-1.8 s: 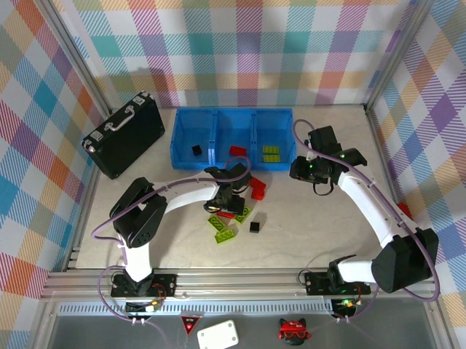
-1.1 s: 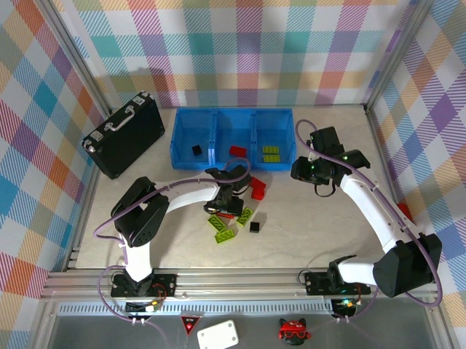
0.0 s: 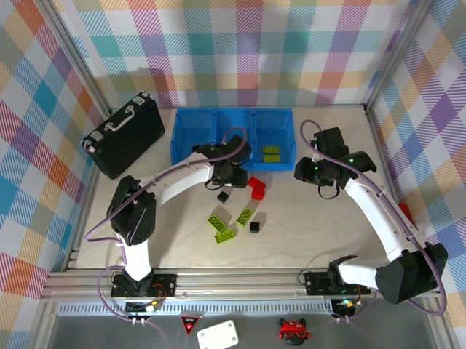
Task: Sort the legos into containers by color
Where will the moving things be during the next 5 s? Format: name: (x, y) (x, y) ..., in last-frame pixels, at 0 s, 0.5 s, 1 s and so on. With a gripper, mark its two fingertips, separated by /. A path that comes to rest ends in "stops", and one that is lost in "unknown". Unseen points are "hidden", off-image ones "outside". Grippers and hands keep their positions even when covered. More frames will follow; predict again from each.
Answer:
robot's left gripper: (224, 180)/(239, 182) (223, 153)/(237, 154) (226, 147)/(240, 148) (224, 150)/(241, 152) (220, 142)/(237, 143) (222, 176)/(239, 178) (210, 191)/(227, 192) (182, 196)/(200, 193) (171, 201)/(189, 196) stops
robot's right gripper: (299, 173)/(308, 175) (302, 175)/(311, 177) (304, 177)/(314, 179) (304, 177)/(314, 179) (299, 179)/(308, 181) (293, 190)/(302, 192) (269, 201)/(280, 201) (246, 212)/(260, 202) (235, 219)/(249, 203) (236, 222)/(250, 205) (239, 227)/(250, 212)

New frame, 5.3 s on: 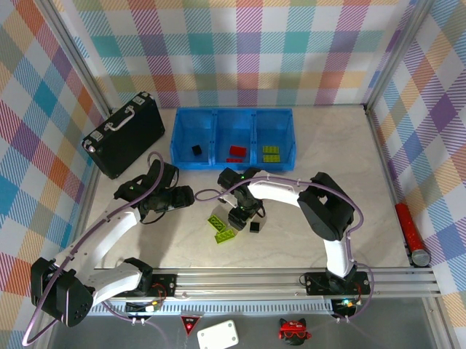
green lego brick: (245, 216) hidden hidden hidden (267, 148) (268, 144) (270, 141) stops
robot's left gripper: (170, 202)/(188, 198) (170, 204)/(188, 199) (170, 204)/(188, 199) (171, 204)/(189, 199) (169, 203)/(187, 198) (168, 203)/(186, 199) (167, 204)/(185, 199) (167, 205)/(185, 200) (169, 205)/(187, 201) (179, 209)/(197, 205) (198, 218)/(215, 215)
robot's right gripper: (239, 226)/(250, 214) (239, 223)/(249, 211) (244, 204)/(256, 194) (263, 161)/(278, 159) (262, 147)/(277, 148) (265, 139)/(279, 141) (264, 134)/(278, 136) (264, 139)/(280, 139) (265, 126)/(283, 127) (273, 132)/(292, 135) (280, 155)/(299, 158)

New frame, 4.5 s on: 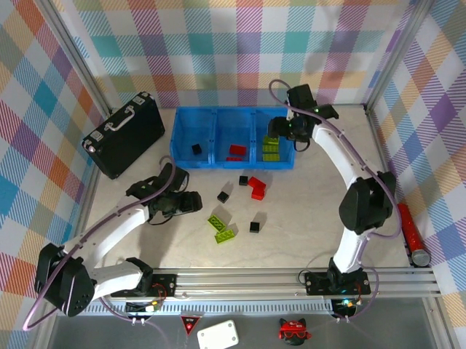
green lego brick: (217, 223) (217, 223) (217, 223) (225, 223) (226, 224) (225, 225) (225, 225) (225, 225) hidden (237, 199) (240, 198)
robot's left gripper: (179, 209)/(197, 205) (198, 218)/(216, 215) (212, 225)/(228, 222) (223, 217)/(234, 216) (222, 219)/(235, 219) (217, 218)/(232, 219) (212, 221)/(227, 223) (214, 225)/(227, 229) (215, 225)/(223, 227) (228, 207)/(235, 210) (237, 207)/(243, 209)
robot's right gripper: (273, 133)/(292, 135) (280, 155)/(299, 158) (281, 157)/(300, 160) (283, 159)/(302, 162) (283, 160)/(303, 163) (284, 160)/(303, 163) (282, 161)/(301, 164) (283, 162)/(301, 165) (282, 165)/(300, 169) (265, 177)/(278, 184) (247, 186)/(258, 192)

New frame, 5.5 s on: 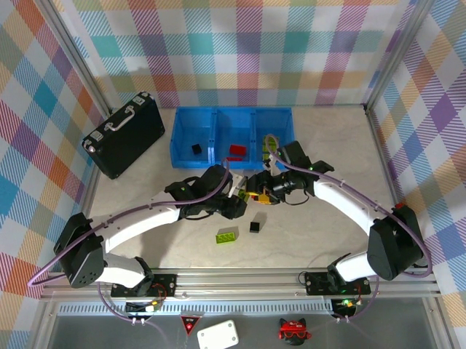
green lego brick: (242, 196) (245, 197) (250, 195) (264, 176) (275, 150) (281, 148) (287, 148) stops
robot's left gripper: (238, 205)/(244, 208) (240, 205)/(245, 209) (237, 203)/(246, 208) (228, 203)/(239, 208) (217, 206)/(229, 211) (213, 207)/(224, 212) (211, 208)/(223, 213) (213, 209)/(225, 214) (218, 215)/(232, 223) (218, 224)/(231, 233) (219, 228)/(233, 240)
robot's right gripper: (245, 193)/(254, 199) (244, 193)/(250, 197) (248, 194)/(252, 196) (268, 166)/(273, 168) (274, 138)/(279, 138) (278, 143)/(284, 142) (279, 145)/(290, 143) (283, 130)/(297, 130) (285, 159)/(299, 161) (288, 186)/(301, 189) (288, 189)/(301, 192)

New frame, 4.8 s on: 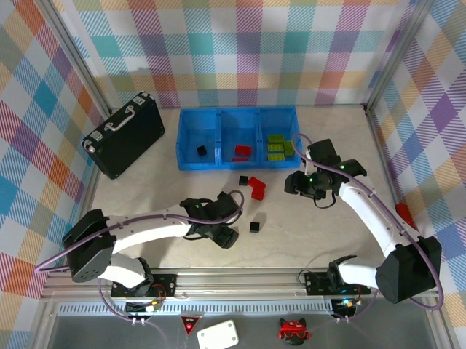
green lego brick: hidden (226, 238) (226, 238) hidden hidden hidden hidden (242, 222) (245, 219) (248, 217) (250, 217)
robot's left gripper: (217, 227)/(230, 238) (222, 230)/(235, 243) (221, 234)/(231, 244) (218, 239)/(226, 248) (216, 241)/(223, 248) (218, 238)/(224, 244) (231, 227)/(236, 232) (233, 226)/(238, 231) (236, 222)/(240, 227) (240, 221)/(244, 225) (239, 218)/(247, 227)
robot's right gripper: (288, 189)/(301, 192) (289, 190)/(302, 193) (289, 189)/(303, 192) (289, 189)/(303, 192) (288, 189)/(302, 193) (284, 195)/(297, 199) (270, 203)/(277, 209) (254, 213)/(260, 218) (251, 218)/(258, 222) (250, 217)/(255, 220) (253, 217)/(255, 218)

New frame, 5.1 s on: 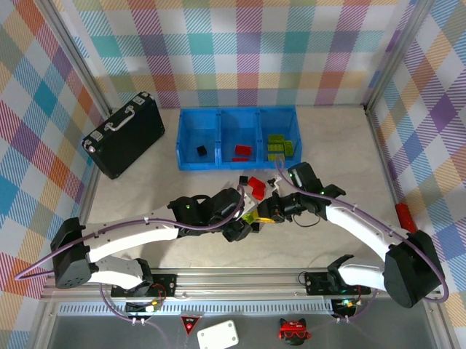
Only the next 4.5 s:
green lego brick: (250, 217) (269, 172) (274, 149) (273, 146) (273, 148) stops
robot's left gripper: (238, 217)/(247, 227) (231, 214)/(241, 224) (224, 213)/(235, 223) (223, 213)/(234, 222) (228, 214)/(239, 223) (239, 215)/(253, 223) (244, 224)/(260, 229) (250, 227)/(259, 230) (249, 223)/(256, 226) (248, 215)/(255, 218)
robot's right gripper: (254, 216)/(256, 217) (274, 174)/(277, 175) (279, 141)/(284, 141) (271, 142)/(278, 144) (275, 133)/(284, 136) (284, 150)/(294, 153) (289, 160)/(300, 163) (290, 159)/(300, 162) (289, 164)/(298, 168) (289, 167)/(298, 171)

